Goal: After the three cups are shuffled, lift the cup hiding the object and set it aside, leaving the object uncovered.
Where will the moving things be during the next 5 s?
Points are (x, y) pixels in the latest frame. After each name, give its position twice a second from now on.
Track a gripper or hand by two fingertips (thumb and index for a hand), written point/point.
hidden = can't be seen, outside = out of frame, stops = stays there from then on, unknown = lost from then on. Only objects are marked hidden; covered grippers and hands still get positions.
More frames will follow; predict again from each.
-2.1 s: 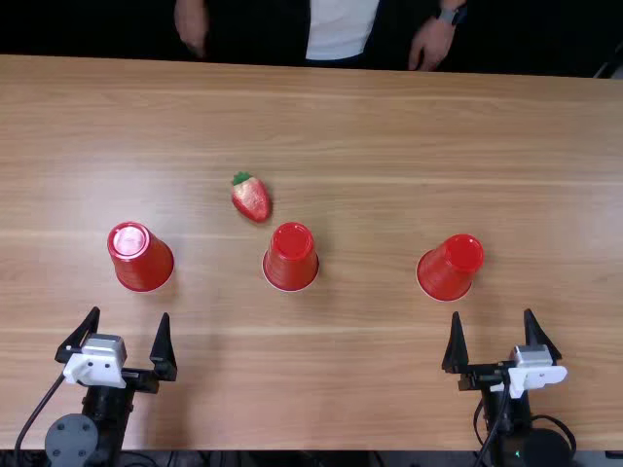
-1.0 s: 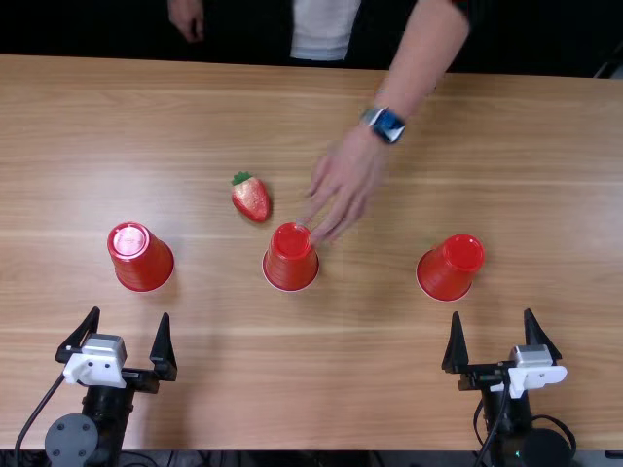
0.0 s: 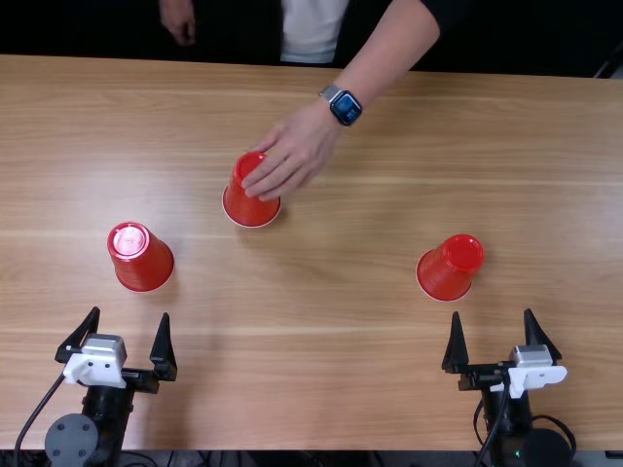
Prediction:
red plastic cup: (251, 190) (255, 202) (287, 254) (291, 266) (291, 267) (327, 295) (431, 277) (447, 267) (449, 258) (450, 253) (434, 270)
red plastic cup: (450, 268) (450, 268) (450, 268) (450, 268) (450, 268) (410, 239) (301, 249) (286, 254) (285, 258) stops
red plastic cup: (140, 257) (140, 257) (140, 257) (140, 257) (140, 257) (140, 257) (140, 257) (140, 257) (140, 257) (140, 257) (158, 240)
hand on the left: (192, 40)/(183, 44) (191, 36)/(182, 40) (188, 36)/(180, 40) (183, 25)/(175, 32) (270, 156)/(272, 191) (332, 238)/(337, 271) (440, 228)/(448, 256) (353, 203)/(354, 230) (236, 177)/(228, 204) (156, 170)/(142, 204) (167, 176)/(157, 217)
hand on the right: (251, 150)/(243, 185) (252, 164)/(241, 197) (281, 219)/(279, 254) (304, 202)/(316, 239) (411, 210)/(441, 245) (399, 182)/(417, 218) (296, 180)/(295, 223) (334, 178)/(341, 221) (395, 176)/(412, 218) (433, 179)/(458, 221) (416, 203)/(437, 246)

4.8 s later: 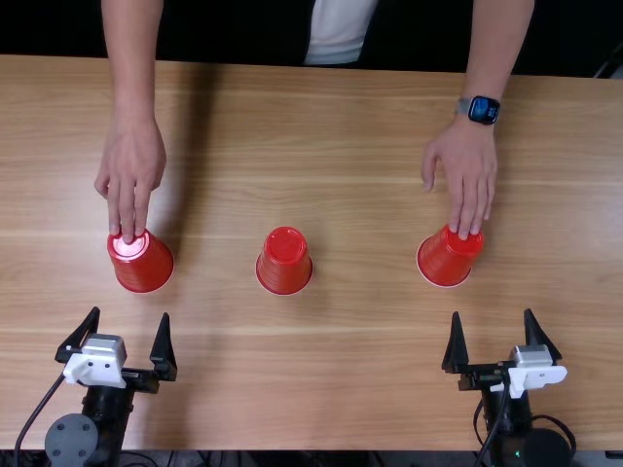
red plastic cup: (450, 254) (410, 293) (248, 321) (149, 258) (145, 251) stops
red plastic cup: (140, 257) (186, 214) (333, 194) (423, 240) (439, 261) stops
hand on the left: (154, 189)/(139, 234) (187, 158)/(185, 190) (329, 144)/(340, 171) (426, 184)/(439, 209) (449, 192)/(463, 214) (267, 65)/(260, 77) (208, 49)/(198, 59) (205, 48)/(197, 56) (208, 46)/(201, 54) stops
hand on the right: (427, 189)/(454, 231) (398, 224)/(412, 269) (244, 251)/(240, 298) (150, 184)/(134, 237) (149, 173)/(127, 220) (364, 77)/(372, 94) (427, 36)/(432, 36) (423, 47)/(428, 50) (413, 61)/(418, 67) stops
robot's left gripper: (101, 308)/(166, 314) (101, 307)/(166, 314) (101, 308)/(167, 314) (101, 307)/(166, 314) (101, 307)/(166, 314) (101, 308)/(166, 314) (101, 307)/(167, 314) (101, 307)/(166, 313) (83, 301)/(155, 307) (43, 284)/(128, 286) (35, 277)/(122, 280)
robot's right gripper: (457, 311)/(525, 308) (457, 311)/(525, 308) (457, 311)/(525, 308) (457, 311)/(525, 308) (457, 311)/(525, 308) (457, 311)/(525, 308) (457, 311)/(525, 308) (459, 311)/(528, 307) (485, 297)/(562, 296) (501, 287)/(584, 285) (500, 284)/(579, 281)

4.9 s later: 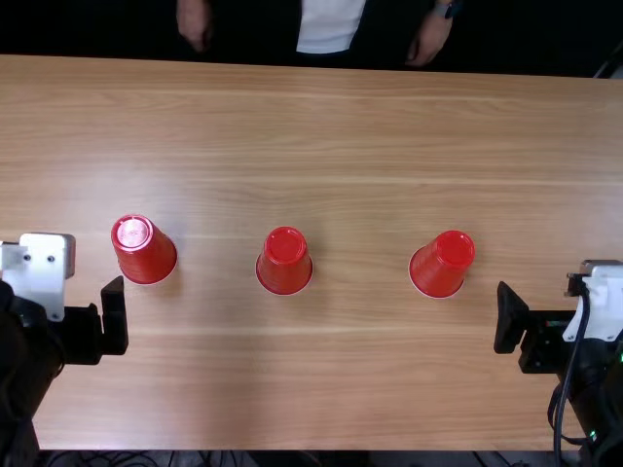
red plastic cup: (144, 250) (144, 250) (144, 250) (144, 250) (144, 250) (144, 250) (144, 250) (143, 251) (130, 243) (73, 234) (59, 253)
hand on the left: (208, 42)/(201, 51) (208, 42)/(201, 50) (208, 42)/(201, 50) (209, 43)/(202, 51) (210, 44)/(203, 52) (209, 45)/(197, 56) (209, 47)/(191, 60) (209, 47)/(192, 61) (210, 50)/(202, 53) stops
robot's left gripper: (33, 276)/(121, 279) (50, 285)/(131, 288) (60, 285)/(137, 286) (74, 253)/(146, 255) (86, 241)/(152, 242) (101, 236)/(164, 237) (102, 237)/(164, 239) (114, 240)/(152, 242) (103, 230)/(143, 230) (33, 231)/(77, 222) outside/(20, 242)
robot's right gripper: (501, 282)/(582, 280) (483, 300)/(556, 295) (470, 307)/(540, 298) (473, 284)/(544, 275) (473, 284)/(544, 275) (475, 271)/(547, 263) (472, 270)/(543, 262) (473, 270)/(544, 262) (471, 272)/(542, 265) stops

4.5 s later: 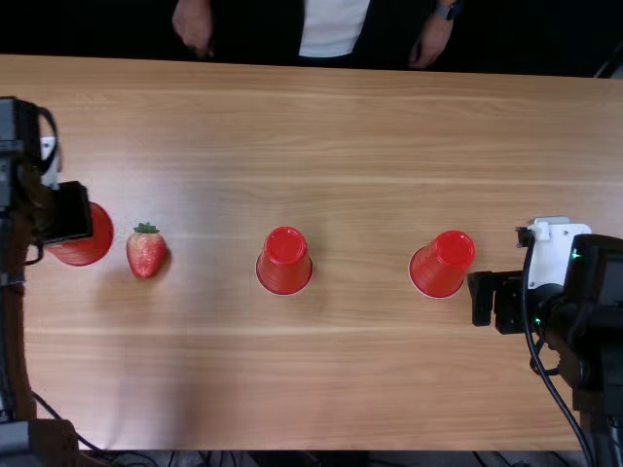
red plastic cup: (74, 233) (60, 252) (45, 272) (32, 290) (32, 290) (32, 290) hidden hidden hidden (32, 290) (32, 290)
robot's left gripper: (40, 230)/(84, 222) outside/(23, 239) outside/(24, 263) outside/(32, 261) outside/(33, 241) (19, 277)/(100, 262) (43, 309)/(122, 300) (53, 354)/(127, 340) (64, 364)/(132, 352) (57, 328)/(127, 318) (69, 310)/(139, 306)
robot's right gripper: (469, 275)/(539, 268) (469, 275)/(539, 268) (469, 275)/(539, 268) (469, 276)/(539, 268) (469, 278)/(539, 271) (473, 283)/(545, 274) (475, 302)/(549, 293) (473, 346)/(547, 338) (465, 381)/(537, 374) (472, 354)/(547, 350) (481, 309)/(560, 307)

